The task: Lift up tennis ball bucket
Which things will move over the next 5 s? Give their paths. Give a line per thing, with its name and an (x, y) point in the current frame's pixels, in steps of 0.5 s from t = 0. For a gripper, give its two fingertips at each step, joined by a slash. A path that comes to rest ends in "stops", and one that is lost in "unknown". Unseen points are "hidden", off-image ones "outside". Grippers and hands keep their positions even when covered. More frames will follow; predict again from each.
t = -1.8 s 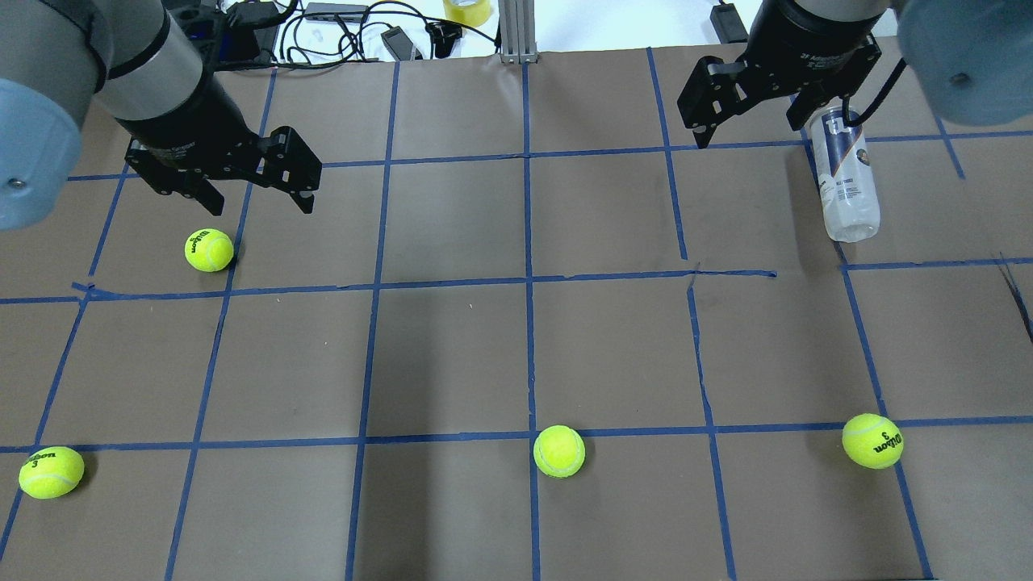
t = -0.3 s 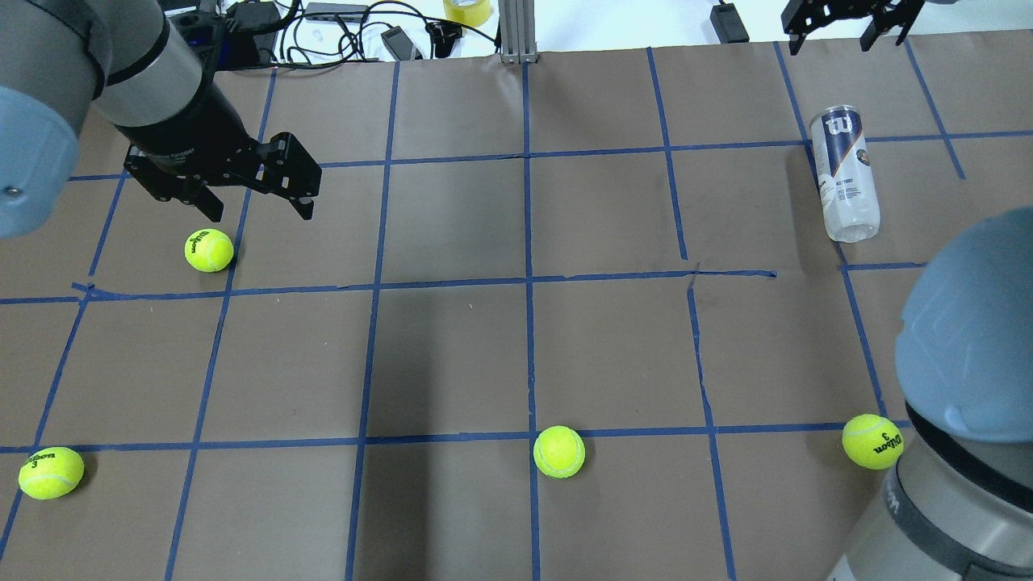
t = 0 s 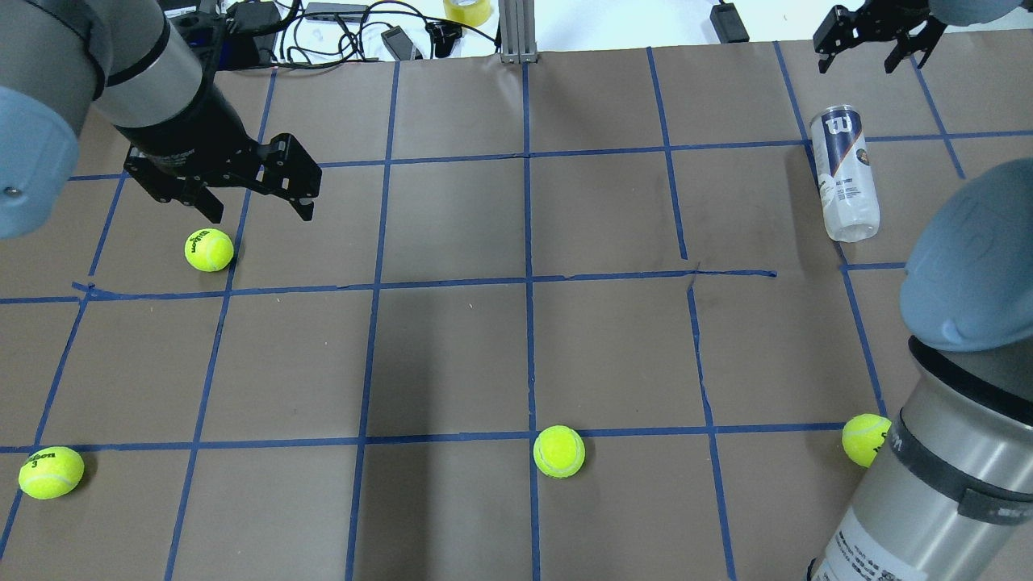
white and blue tennis ball can: (844, 173) (844, 173) (842, 172) (809, 158) (763, 151) (634, 185) (548, 221) (516, 237) (487, 252) (476, 262) (475, 276)
robot's left gripper: (224, 217)/(307, 213) (224, 224)/(307, 220) (215, 227)/(299, 224) (212, 227)/(297, 225) (212, 227)/(297, 224) (197, 221)/(282, 216) (155, 217)/(241, 208) (149, 217)/(235, 209) (152, 216)/(237, 208) (151, 221)/(236, 215) (175, 221)/(254, 214)
robot's right gripper: (825, 66)/(887, 66) (820, 106)/(876, 108) (809, 124)/(860, 126) (809, 119)/(852, 118) (706, 109)/(750, 100) (562, 157)/(600, 137) (479, 207)/(503, 173) (433, 250)/(440, 209) (419, 275)/(421, 231) (442, 241)/(450, 190) (533, 163)/(555, 112)

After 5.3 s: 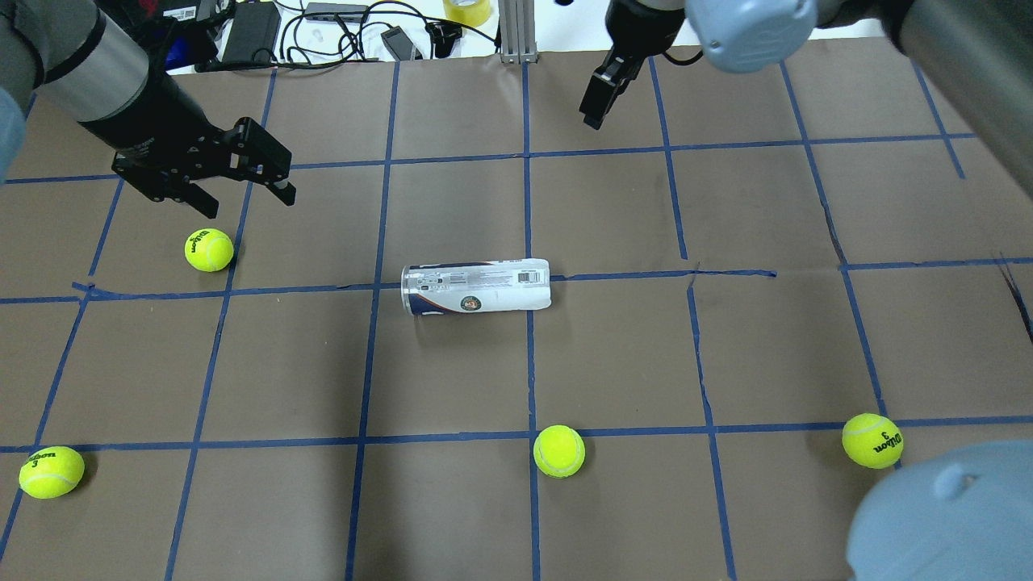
white and blue tennis ball can: (476, 286) (476, 283) (476, 277) (476, 279) (477, 281) (478, 281) (479, 279) (472, 252) (443, 193) (403, 149) (414, 153)
robot's left gripper: (218, 213)/(289, 200) (295, 215)/(352, 198) (354, 228)/(399, 209) (390, 239)/(428, 217) (406, 258)/(442, 235) (413, 281)/(450, 258) (419, 288)/(454, 264) (439, 243)/(450, 234) (433, 146)/(435, 144) (403, 106)/(405, 105) (431, 122)/(433, 121)
robot's right gripper: (591, 125)/(625, 79) (708, 83)/(766, 53) (736, 111)/(811, 99) (744, 157)/(829, 150) (737, 157)/(825, 147) (734, 164)/(821, 154) stops

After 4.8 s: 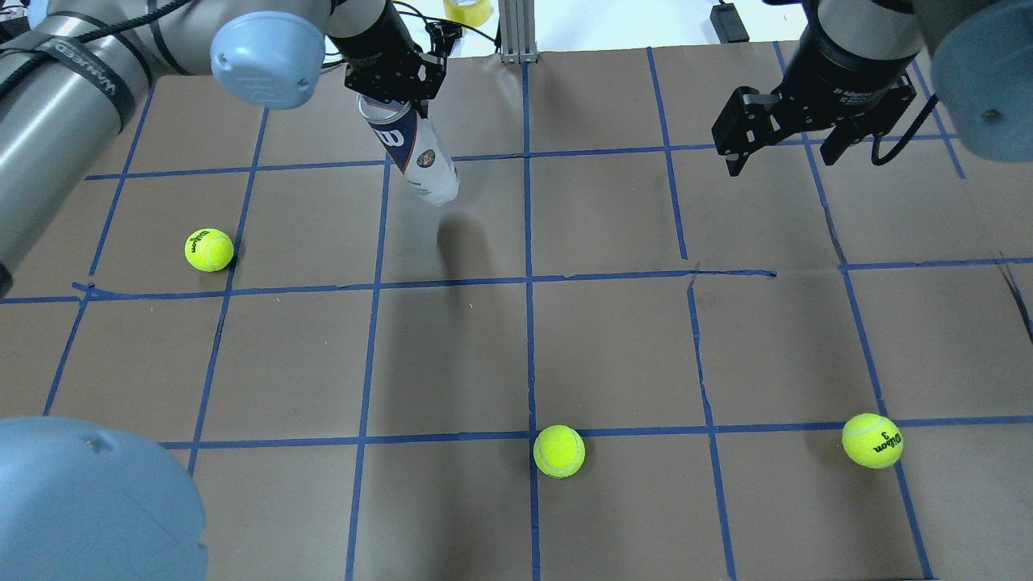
white and blue tennis ball can: (410, 147) (423, 166) (428, 177) (440, 178) (425, 175) (424, 182) (420, 194) (424, 197) (428, 199) stops
robot's left gripper: (421, 113)/(424, 113) (438, 135)/(440, 135) (441, 148)/(443, 148) (445, 152)/(451, 152) (423, 148)/(468, 147) (413, 152)/(466, 152) (436, 170)/(439, 170) (431, 179)/(433, 179) (416, 178)/(449, 179) (396, 164)/(460, 165) (346, 119)/(422, 116)

